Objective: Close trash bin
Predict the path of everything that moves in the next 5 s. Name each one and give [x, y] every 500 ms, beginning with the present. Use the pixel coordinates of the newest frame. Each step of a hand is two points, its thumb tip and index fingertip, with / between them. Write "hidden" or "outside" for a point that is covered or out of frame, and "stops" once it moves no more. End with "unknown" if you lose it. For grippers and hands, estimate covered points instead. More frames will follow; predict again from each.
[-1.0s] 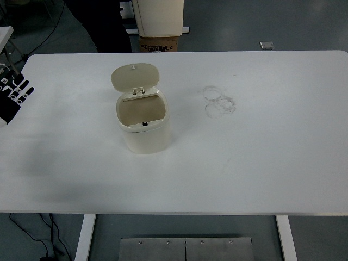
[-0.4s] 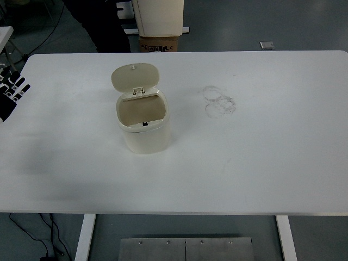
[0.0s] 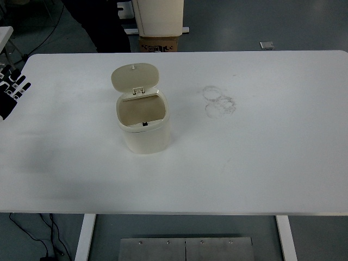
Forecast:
cream trash bin lid: [135, 78] [135, 78] [135, 78] [135, 78] [135, 78] [135, 78] [135, 78] [135, 78] [137, 85] [138, 94] [140, 102]
black and white robot hand: [18, 70]/[30, 84] [21, 71]/[32, 85] [34, 50]/[41, 65] [56, 51]/[57, 59] [76, 56]/[77, 45] [97, 58]/[98, 47] [120, 72]/[124, 53] [138, 82]/[143, 59] [142, 99]/[148, 76] [136, 115]/[143, 93] [132, 129]/[139, 106]

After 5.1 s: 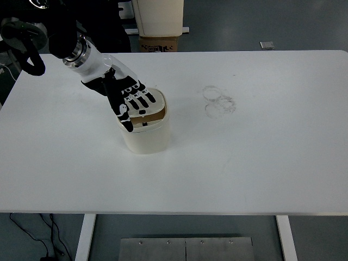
black and white robot hand: [131, 131]/[138, 109] [131, 141]/[138, 119] [130, 138]/[137, 116] [121, 105]/[123, 86] [90, 67]/[87, 59] [50, 45]/[48, 50] [26, 51]/[31, 61] [18, 69]/[25, 77] [11, 86]/[21, 93] [8, 89]/[17, 95] [5, 88]/[13, 93]

